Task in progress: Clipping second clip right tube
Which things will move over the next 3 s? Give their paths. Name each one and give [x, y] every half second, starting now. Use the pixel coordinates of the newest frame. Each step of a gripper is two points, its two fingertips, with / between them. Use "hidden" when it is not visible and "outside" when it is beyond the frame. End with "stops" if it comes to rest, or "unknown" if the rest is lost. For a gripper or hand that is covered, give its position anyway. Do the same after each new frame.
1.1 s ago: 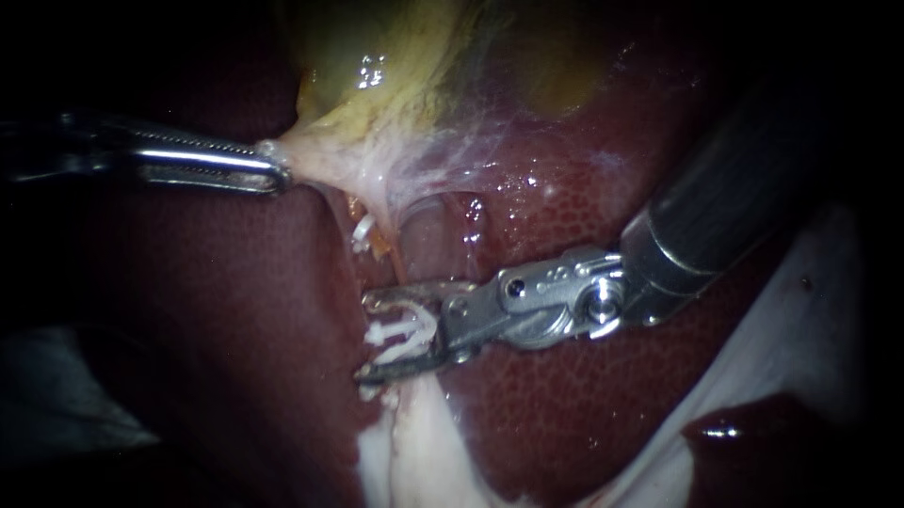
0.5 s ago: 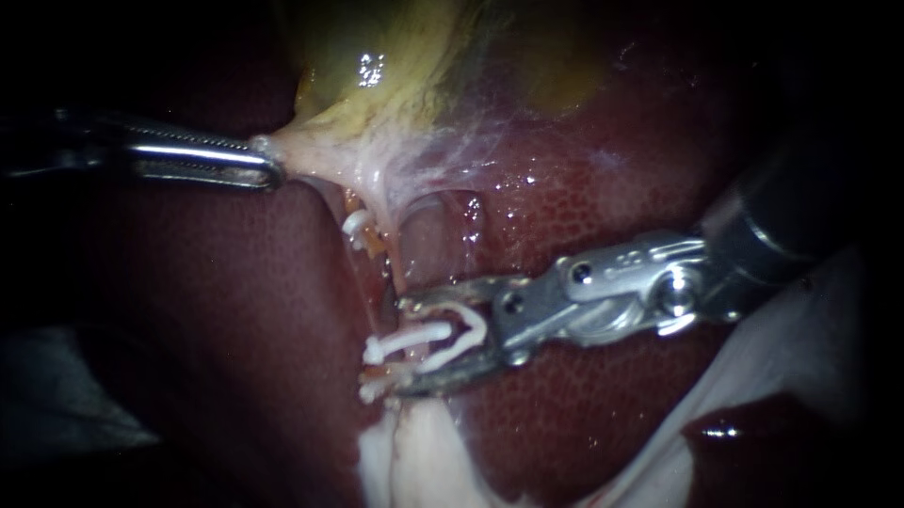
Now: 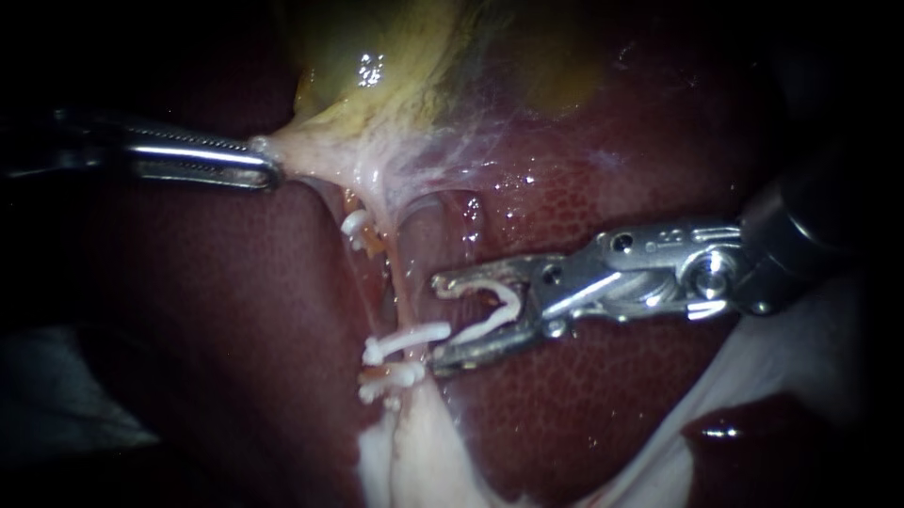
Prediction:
white surgical clip: [487, 310] [451, 317] [408, 322] [393, 331] stops
right gripper: [435, 284]/[431, 365] [410, 294]/[395, 363] [359, 303]/[352, 365] [343, 313]/[338, 374] [334, 321]/[332, 376] [336, 327]/[334, 366] [338, 332]/[337, 357]

